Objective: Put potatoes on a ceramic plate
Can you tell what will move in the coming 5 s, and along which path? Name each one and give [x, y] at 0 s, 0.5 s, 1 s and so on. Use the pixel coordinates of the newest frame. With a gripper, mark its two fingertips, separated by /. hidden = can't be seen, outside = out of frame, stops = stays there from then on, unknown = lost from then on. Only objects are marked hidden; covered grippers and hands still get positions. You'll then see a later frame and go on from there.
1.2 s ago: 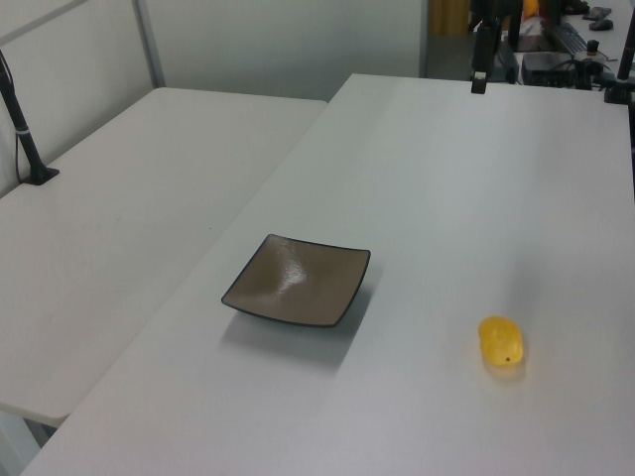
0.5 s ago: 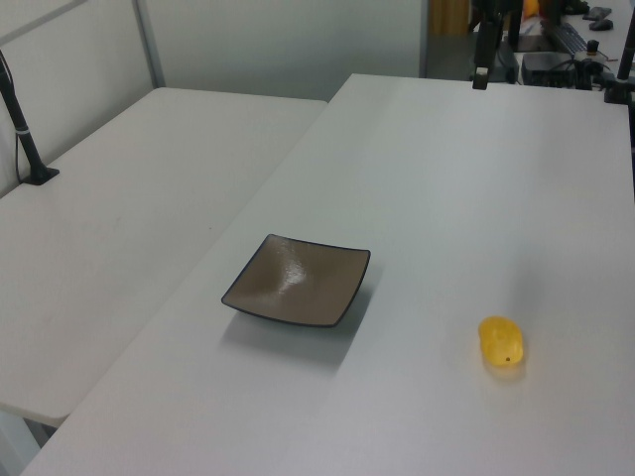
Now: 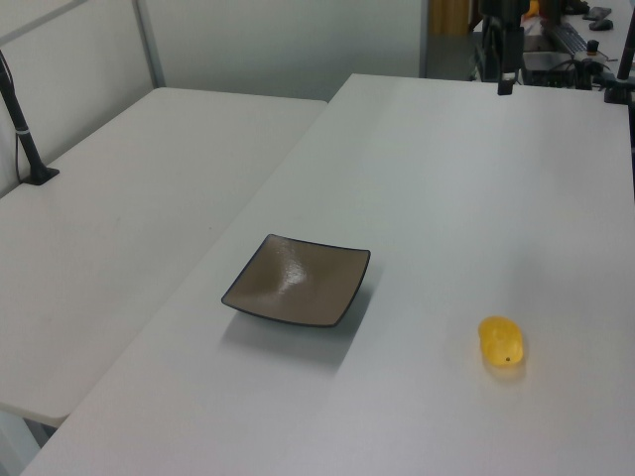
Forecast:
yellow potato: [501, 341] [501, 341] [501, 341] [501, 341] [501, 341] [501, 341] [502, 341] [505, 341] [495, 309] [475, 244] [446, 177]
gripper: [491, 79]/[503, 95] [497, 118]/[533, 131] [510, 186]/[557, 200] [510, 242]/[569, 252] [491, 279]/[550, 282] [475, 311]/[533, 313] [476, 329]/[532, 330] [486, 338]/[524, 339] [482, 325]/[520, 328] [465, 237]/[499, 248] [448, 158]/[468, 175]

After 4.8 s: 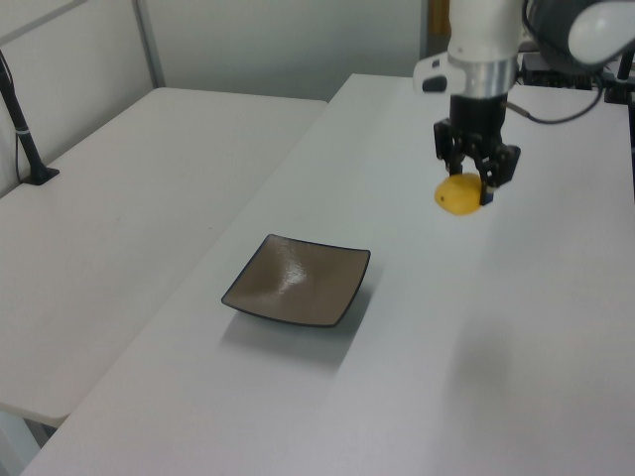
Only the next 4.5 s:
yellow potato: [460, 194] [428, 155] [362, 174] [322, 219] [307, 259] [294, 276] [301, 276] stops
gripper: [456, 186]/[483, 201] [430, 151]/[442, 167] [367, 172]/[369, 189] [328, 217]/[326, 235] [315, 260]/[311, 279] [313, 264]/[308, 288] [311, 246]/[303, 275] [380, 152]/[369, 182] [472, 80]/[455, 103] [495, 72]/[476, 92]

